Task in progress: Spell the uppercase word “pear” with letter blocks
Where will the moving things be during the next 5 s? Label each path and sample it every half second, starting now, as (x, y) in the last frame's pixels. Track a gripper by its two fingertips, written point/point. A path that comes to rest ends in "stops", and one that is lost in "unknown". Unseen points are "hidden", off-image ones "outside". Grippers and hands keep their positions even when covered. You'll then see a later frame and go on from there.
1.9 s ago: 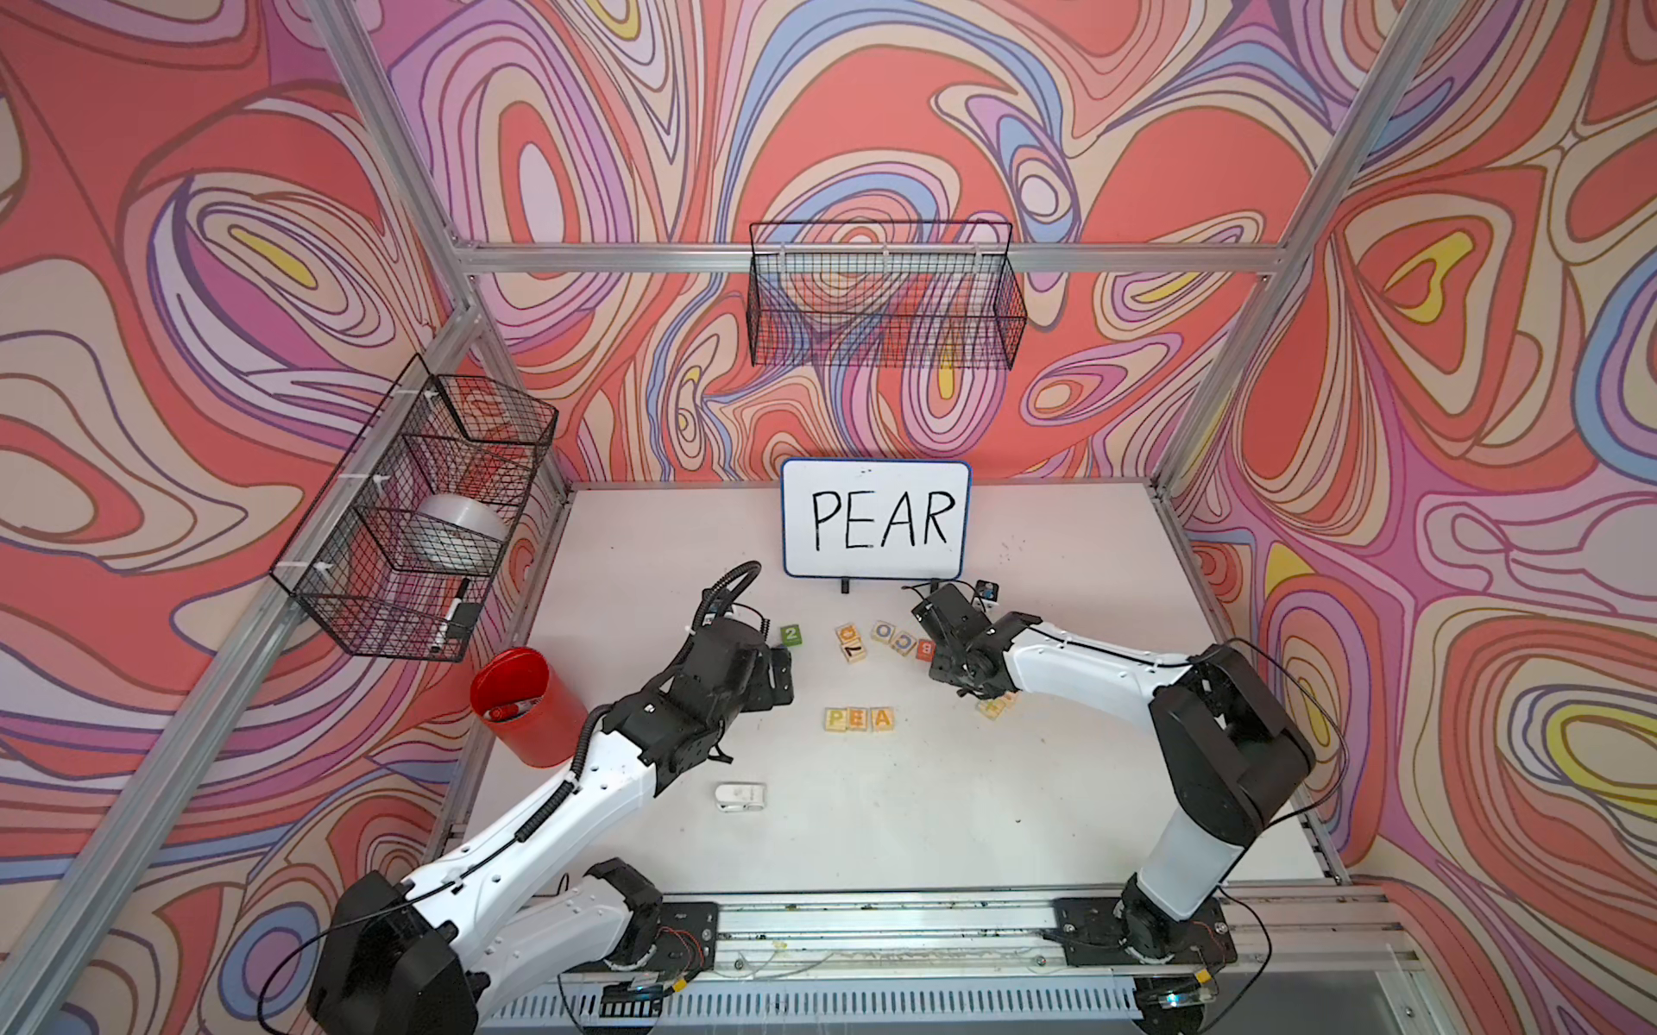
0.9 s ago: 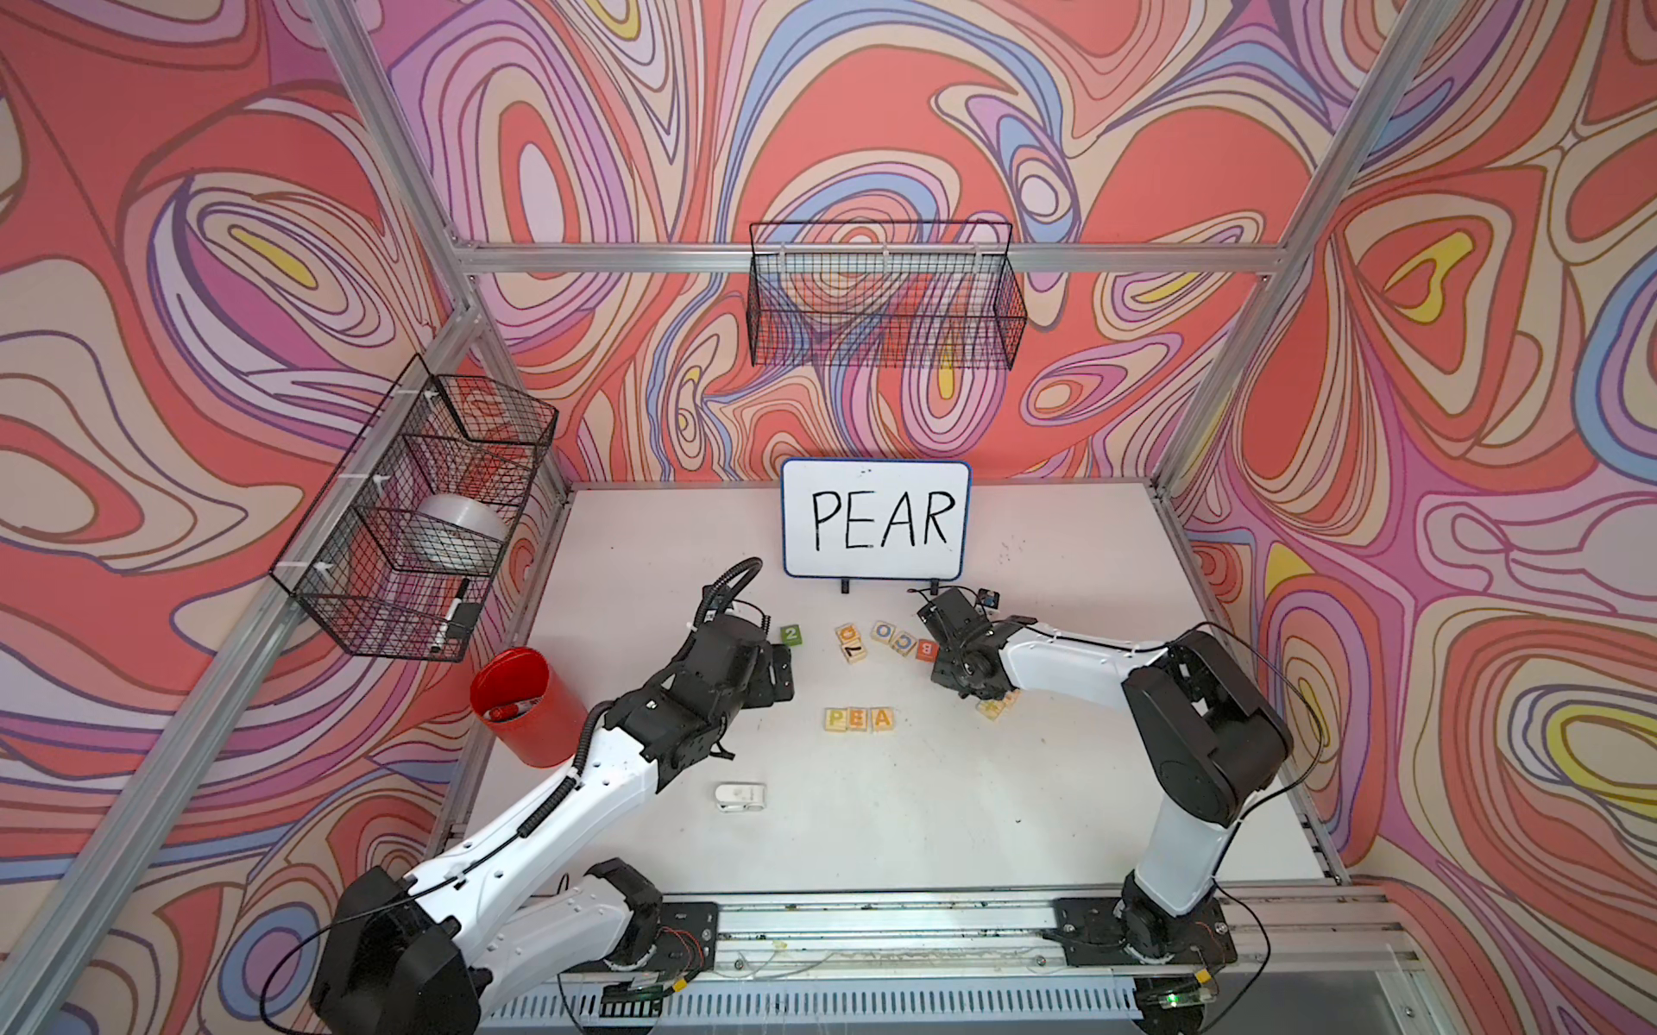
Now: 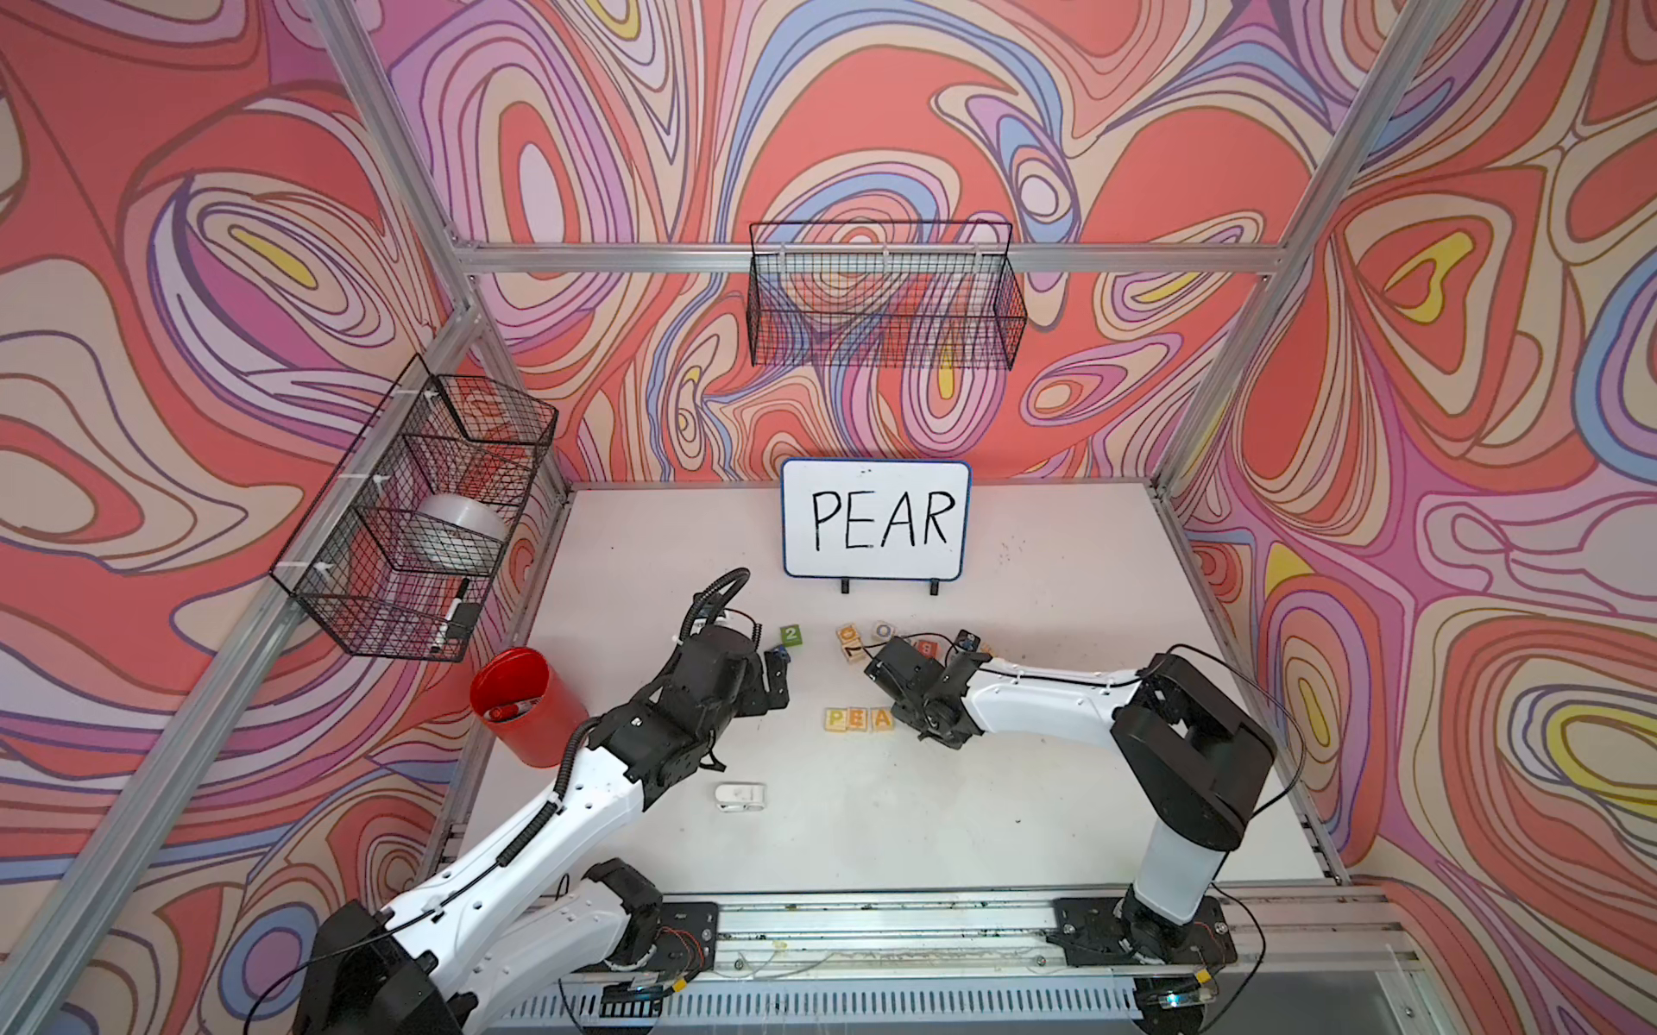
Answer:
robot's right gripper: (915, 704)/(942, 719) (901, 701)/(939, 699) (903, 707)/(935, 693) (896, 717)/(924, 702) (902, 720)/(930, 709) (904, 721)/(926, 714) (906, 722)/(924, 719) (897, 714)/(915, 712) (892, 711)/(911, 710) stops

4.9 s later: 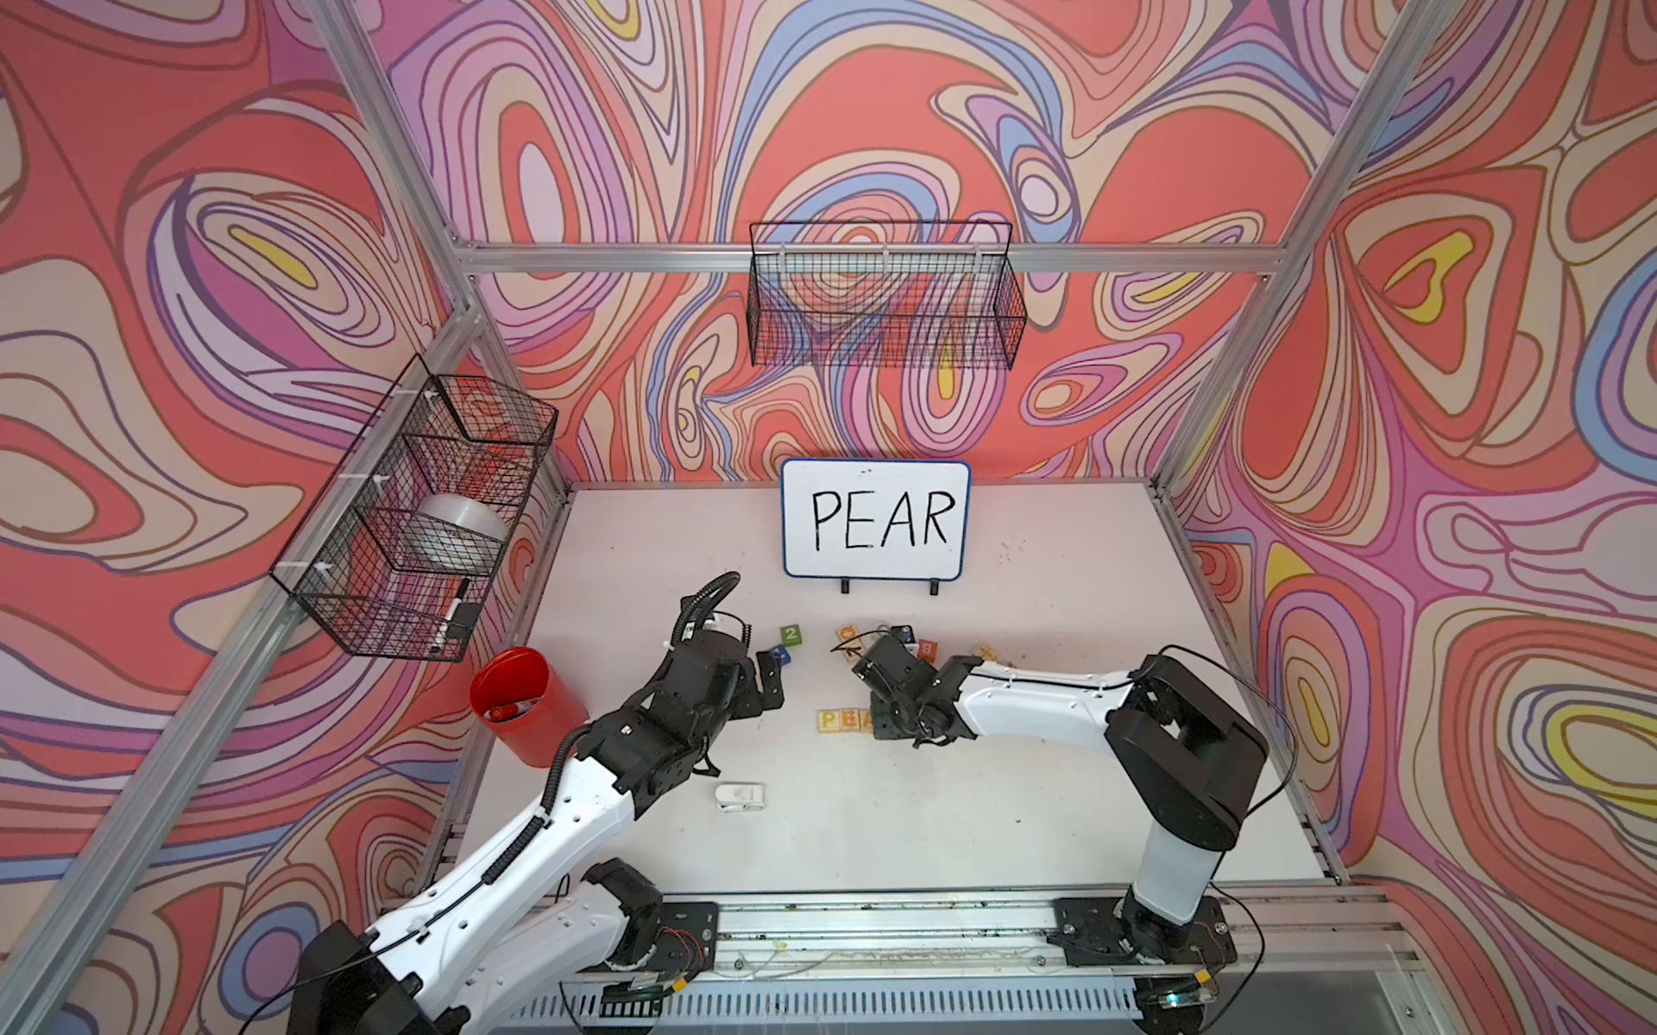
robot's left gripper: (706, 669)/(773, 659) (706, 669)/(773, 659) (706, 669)/(774, 660) (708, 671)/(775, 661) (708, 671)/(775, 661) (712, 674)/(779, 665) (714, 675)/(780, 667) (714, 675)/(780, 667) (708, 672)/(775, 663) (705, 672)/(773, 663) (702, 622)/(772, 625)
robot's right gripper: (882, 716)/(906, 715) (881, 700)/(916, 699) (913, 694)/(961, 693) (912, 707)/(960, 701) (900, 710)/(946, 701) (900, 710)/(945, 701) (898, 688)/(944, 685) (887, 689)/(932, 686) (884, 697)/(928, 693) (886, 694)/(931, 690) (924, 607)/(981, 610)

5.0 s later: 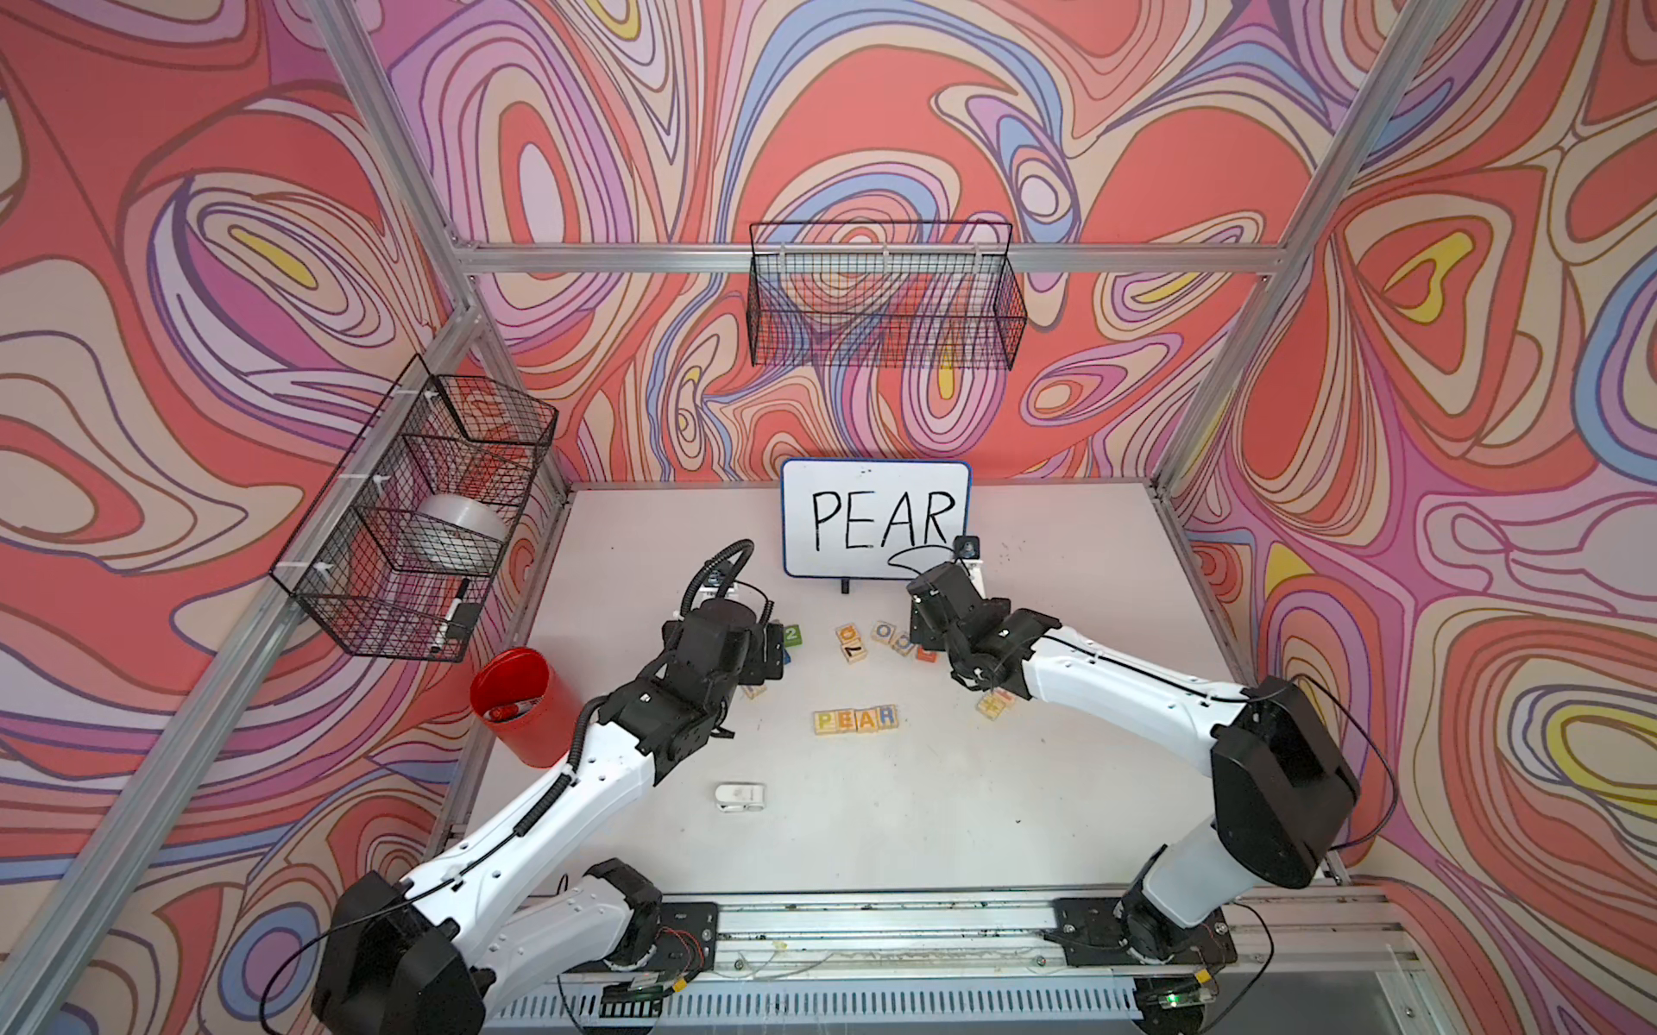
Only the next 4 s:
robot's left gripper: (702, 622)/(772, 625) (600, 586)/(669, 578) (625, 638)/(687, 631) stops
robot's right gripper: (924, 607)/(981, 610) (1074, 564)/(1139, 590) (1094, 582)/(1155, 609) (1056, 598)/(1118, 609) stops

